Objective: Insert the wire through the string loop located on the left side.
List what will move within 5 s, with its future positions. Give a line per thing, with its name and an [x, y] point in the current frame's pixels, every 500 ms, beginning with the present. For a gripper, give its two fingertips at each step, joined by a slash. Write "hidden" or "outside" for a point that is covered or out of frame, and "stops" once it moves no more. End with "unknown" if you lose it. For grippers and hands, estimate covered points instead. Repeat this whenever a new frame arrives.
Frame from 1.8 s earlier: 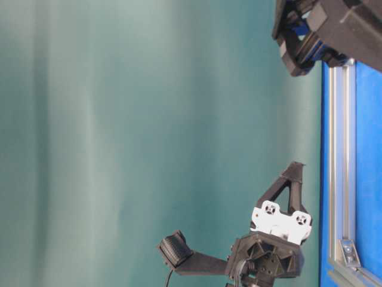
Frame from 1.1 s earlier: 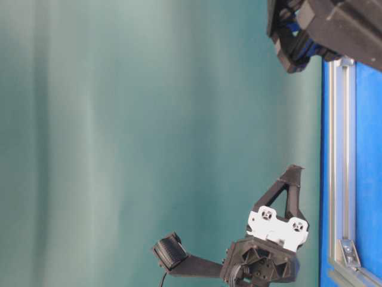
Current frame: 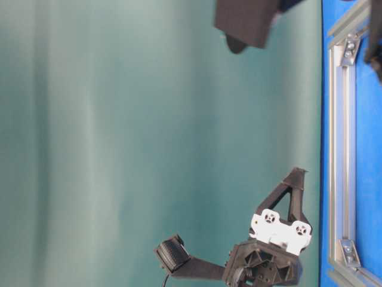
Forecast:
left gripper: [303, 170]/[301, 169] [303, 170]/[301, 169] [303, 170]/[301, 169] [305, 172]/[304, 171] [309, 176]/[307, 175] stops

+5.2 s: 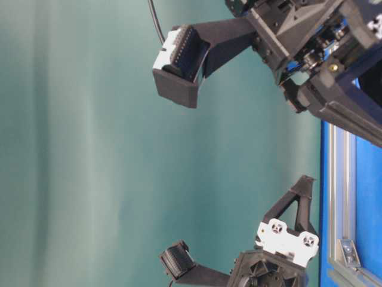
left gripper: [312, 178]/[310, 176] [312, 178]/[310, 176] [312, 178]/[310, 176] [312, 178]/[310, 176] [312, 178]/[310, 176] [312, 178]/[310, 177] [313, 179]/[311, 178] [313, 179]/[312, 178] [313, 179]/[312, 178] [313, 182]/[312, 181] [314, 188]/[312, 187]

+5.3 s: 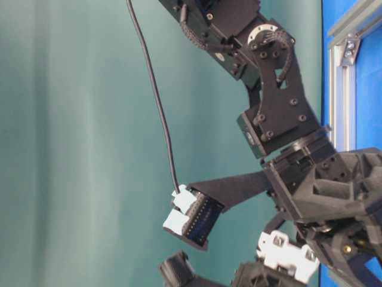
left gripper: [314, 193]/[312, 191] [324, 252]/[322, 251] outside outside outside outside outside outside outside outside outside

